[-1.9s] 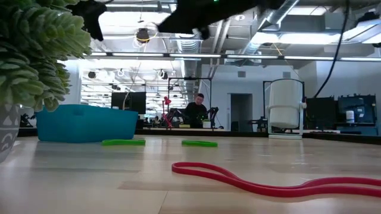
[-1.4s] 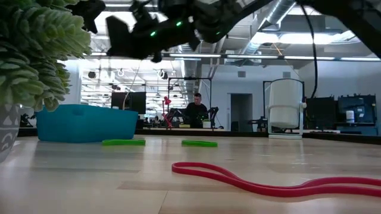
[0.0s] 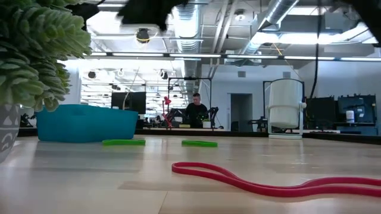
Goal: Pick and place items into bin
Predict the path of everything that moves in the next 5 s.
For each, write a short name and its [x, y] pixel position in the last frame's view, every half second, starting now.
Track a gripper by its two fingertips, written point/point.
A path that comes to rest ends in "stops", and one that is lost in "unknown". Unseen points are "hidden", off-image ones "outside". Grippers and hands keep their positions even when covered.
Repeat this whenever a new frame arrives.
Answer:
robot's left gripper: [79, 43]/[85, 44] [139, 15]/[140, 6] [205, 28]/[197, 11] [240, 5]/outside [288, 97]/[285, 84] [293, 141]/[296, 129] [296, 156]/[308, 156] [303, 154]/[324, 153] [292, 189]/[313, 198] [279, 195]/[299, 205] [245, 203]/outside
robot's right gripper: [113, 24]/[117, 31] outside outside outside outside outside outside outside outside outside outside

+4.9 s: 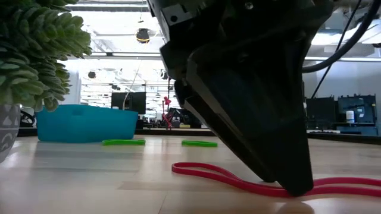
red rubber band: [281, 182] [280, 181] [269, 177] [224, 124] [141, 32] [104, 80] [80, 117] hidden hidden hidden hidden
robot's left gripper: [251, 199]/outside [207, 211]/outside outside [198, 64]/[198, 64] [148, 15]/[148, 15] [94, 69]/[94, 69] [77, 114]/[77, 114] [86, 114]/[87, 115] [89, 101]/[90, 99] [97, 66]/[95, 61] [84, 82]/[80, 81]
robot's right gripper: outside outside outside outside outside outside outside outside outside [202, 10]/[197, 17] [166, 71]/[163, 78]

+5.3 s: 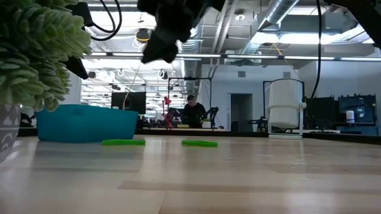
robot's left gripper: [86, 80]/[84, 79] [78, 96]/[76, 96] [77, 91]/[73, 89] [67, 82]/[57, 75] [56, 97]/[42, 92] [73, 93]/[63, 91] [114, 96]/[110, 93] [124, 114]/[124, 112] [127, 141]/[129, 142] [122, 132]/[121, 134] [121, 145]/[121, 149]
robot's right gripper: [146, 56]/[144, 64] [129, 40]/[126, 48] [125, 34]/[123, 44] [123, 34]/[121, 43] [122, 29]/[119, 39] [135, 30]/[132, 42] [183, 81]/[182, 87] [198, 124]/[199, 124] [198, 132]/[199, 131] [201, 132]/[202, 131] [216, 133]/[216, 131]

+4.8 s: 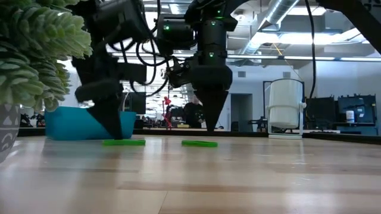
green rubber band: [124, 142] [124, 142] [113, 132] [95, 64] [71, 97] [67, 108] hidden hidden hidden hidden hidden
robot's left gripper: [122, 137]/[122, 140] [121, 146]/[119, 150] [114, 135]/[114, 135] [96, 65]/[96, 65] [72, 95]/[72, 95] [70, 109]/[70, 109] [69, 127]/[69, 127] [75, 123]/[76, 124] [91, 101]/[94, 102] [106, 75]/[110, 76] [106, 74]/[110, 75]
robot's right gripper: [210, 133]/[210, 132] [243, 125]/[242, 122] [242, 125]/[241, 121] [230, 128]/[230, 124] [221, 129]/[222, 125] [219, 129]/[220, 125] [218, 129]/[219, 125] [214, 131]/[215, 128] [212, 133]/[214, 130] [200, 136]/[202, 134] [201, 144]/[204, 141]

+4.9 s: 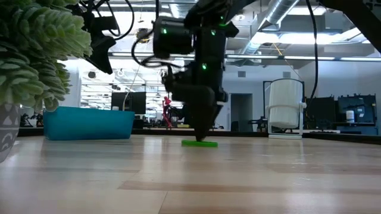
green rubber band: [199, 143] [199, 143] [174, 115] [104, 56] [89, 71] [90, 99] [92, 106] hidden hidden hidden hidden
robot's left gripper: [106, 74]/[110, 75] [106, 73]/[110, 75] [108, 41]/[113, 42] [91, 16]/[96, 17] [86, 14]/[91, 14] [85, 16]/[91, 16] [87, 17]/[92, 17] [86, 18]/[91, 18] [69, 29]/[74, 30] [55, 33]/[59, 31] outside
robot's right gripper: [197, 139]/[200, 137] [202, 149]/[204, 147] [182, 128]/[182, 128] [105, 52]/[105, 52] [82, 78]/[82, 78] [90, 98]/[90, 98] [93, 109]/[96, 110] [85, 96]/[92, 97] [150, 14]/[153, 18] outside [243, 8]/[242, 15]

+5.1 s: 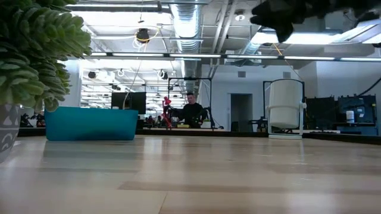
robot's left gripper: outside outside [84, 10]/[75, 3] [81, 11]/[72, 5] [82, 9]/[73, 3] [88, 46]/[80, 40] stops
robot's right gripper: [249, 12]/[248, 19] [271, 20]/[268, 27] [290, 36]/[286, 43] [295, 30]/[291, 37] [302, 35]/[297, 41] stops

